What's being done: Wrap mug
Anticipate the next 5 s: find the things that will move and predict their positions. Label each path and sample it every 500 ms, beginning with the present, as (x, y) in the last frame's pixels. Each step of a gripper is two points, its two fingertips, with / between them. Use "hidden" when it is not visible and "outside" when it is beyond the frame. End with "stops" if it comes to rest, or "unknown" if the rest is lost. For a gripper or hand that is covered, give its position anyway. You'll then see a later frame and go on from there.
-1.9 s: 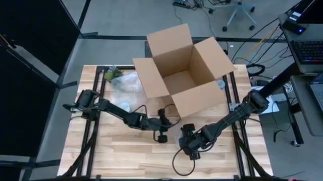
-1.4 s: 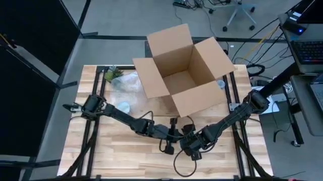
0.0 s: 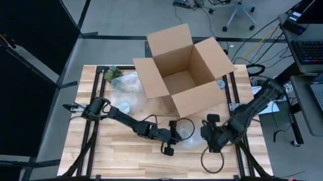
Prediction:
white mug: (186, 133) (186, 133) (185, 134) (185, 134) (185, 134) (185, 134) (183, 135) (181, 136) (180, 136) (179, 136) (177, 135)
bubble wrap sheet: (189, 136) (187, 135) (186, 136) (186, 136) (185, 136) (185, 136) (183, 137) (181, 137) (180, 137) (178, 136) (177, 136)
left gripper: (181, 137)/(180, 139) (182, 132)/(182, 135) (187, 129)/(187, 132) (188, 129)/(187, 132) (188, 129)/(188, 132) (188, 129)/(188, 132) (186, 130)/(185, 133) (180, 128)/(178, 134) (176, 130)/(174, 136) (174, 130)/(172, 139) (171, 128)/(168, 142)
right gripper: (202, 130)/(202, 137) (194, 130)/(194, 134) (190, 131)/(190, 134) (191, 129)/(192, 135) (196, 138)/(198, 147) (191, 132)/(188, 143) (191, 132)/(188, 143) (191, 132)/(188, 143) (185, 133)/(186, 142) (180, 134)/(182, 141) (178, 134)/(178, 140)

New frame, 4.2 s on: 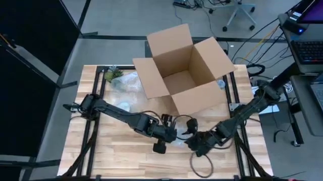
white mug: (180, 136) (178, 135) (179, 137) (186, 131) (186, 87) (183, 57) (179, 72) (178, 76) stops
bubble wrap sheet: (179, 137) (178, 136) (179, 138) (186, 131) (186, 88) (183, 58) (181, 73) (180, 78) stops
left gripper: (176, 131)/(174, 138) (173, 129)/(170, 140) (168, 128)/(164, 143) (155, 129)/(150, 140) (148, 124)/(144, 130) (149, 112)/(146, 119) (151, 112)/(149, 119) (151, 113)/(150, 120) (151, 113)/(150, 120) (151, 114)/(150, 121) (146, 106)/(146, 114)
right gripper: (182, 134)/(185, 142) (179, 134)/(181, 141) (179, 136)/(179, 142) (187, 130)/(187, 138) (192, 88)/(191, 97) (183, 56)/(181, 64) (176, 68)/(176, 74) (174, 72)/(174, 79) (173, 67)/(174, 79) (178, 57)/(176, 71) (193, 64)/(192, 77)

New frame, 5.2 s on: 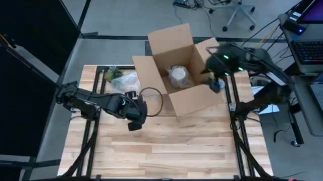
purple patterned mug: hidden hidden (124, 109) (124, 109) (126, 112) (130, 121) (127, 119) (125, 117) (124, 117) (123, 116) (125, 120)
bubble wrap sheet: (129, 96) (129, 96) (129, 96) (129, 96) (129, 96) (129, 96) (129, 96) (131, 98) (133, 102) (137, 113) (148, 125)
left gripper: (143, 102)/(144, 110) (123, 98)/(128, 109) (121, 104)/(125, 112) (126, 110)/(128, 113) (128, 114)/(130, 117) (125, 120)/(127, 124) (121, 118)/(122, 122) (119, 117)/(120, 121) (119, 116)/(120, 120) (118, 116)/(119, 120) (120, 120)/(121, 124)
right gripper: (201, 72)/(201, 83) (200, 98)/(201, 108) (201, 101)/(202, 111) (201, 101)/(202, 111) (204, 98)/(206, 108) (184, 124)/(189, 135) (156, 131)/(157, 142) (141, 133)/(140, 141) (135, 131)/(135, 135) (136, 139)/(136, 142) (158, 153)/(158, 155)

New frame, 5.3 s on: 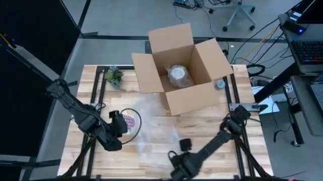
purple patterned mug: (126, 123) (153, 139) (154, 138) (143, 133) hidden (162, 126) (157, 133) (153, 139) (154, 139) (157, 137) (154, 141)
bubble wrap sheet: (155, 131) (157, 132) (155, 131) (159, 136) (159, 135) (159, 138) (153, 142) (147, 146) (150, 148) (155, 149) (156, 150)
left gripper: (122, 122)/(123, 126) (149, 138)/(149, 142) (152, 136)/(152, 140) (139, 135)/(141, 138) (143, 134)/(145, 137) (159, 126)/(160, 130) (155, 133)/(156, 137) (151, 140)/(152, 143) (151, 140)/(152, 144) (153, 138)/(154, 142) (154, 141)/(155, 145)
right gripper: (172, 159)/(173, 162) (178, 148)/(176, 161) (172, 150)/(172, 153) (184, 155)/(184, 158) (190, 155)/(190, 158) (186, 154)/(185, 157) (181, 154)/(180, 157) (176, 154)/(175, 157) (178, 151)/(177, 154) (182, 147)/(181, 150) (183, 145)/(182, 148)

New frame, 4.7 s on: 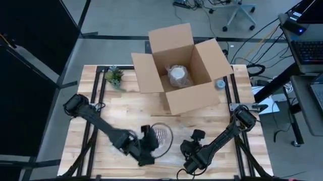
purple patterned mug: (158, 136) (151, 144) (137, 166) (136, 153) (165, 135) (166, 135) stops
left gripper: (153, 138)/(155, 141) (154, 144)/(154, 147) (139, 161)/(140, 165) (131, 153)/(132, 157) (164, 133)/(164, 137) (165, 131)/(165, 136) (167, 130)/(166, 135) (163, 128)/(161, 140) (150, 136)/(147, 149) (153, 132)/(151, 143) (154, 131)/(152, 142)

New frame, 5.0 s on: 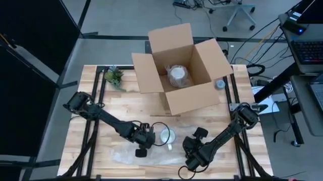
purple patterned mug: (168, 136) (167, 136) (167, 137) (162, 139) stops
left gripper: (154, 131)/(152, 142) (157, 132)/(155, 141) (157, 135)/(156, 139) (154, 141)/(152, 145) (151, 145)/(149, 152) (149, 148)/(146, 159) (147, 150)/(143, 165) (147, 150)/(144, 165) (147, 145)/(144, 160) (147, 142)/(145, 157) (145, 140)/(145, 155)
right gripper: (186, 142)/(185, 145) (186, 142)/(185, 145) (185, 142)/(184, 145) (186, 142)/(185, 145) (185, 140)/(184, 144) (184, 137)/(183, 142) (182, 135)/(182, 141) stops

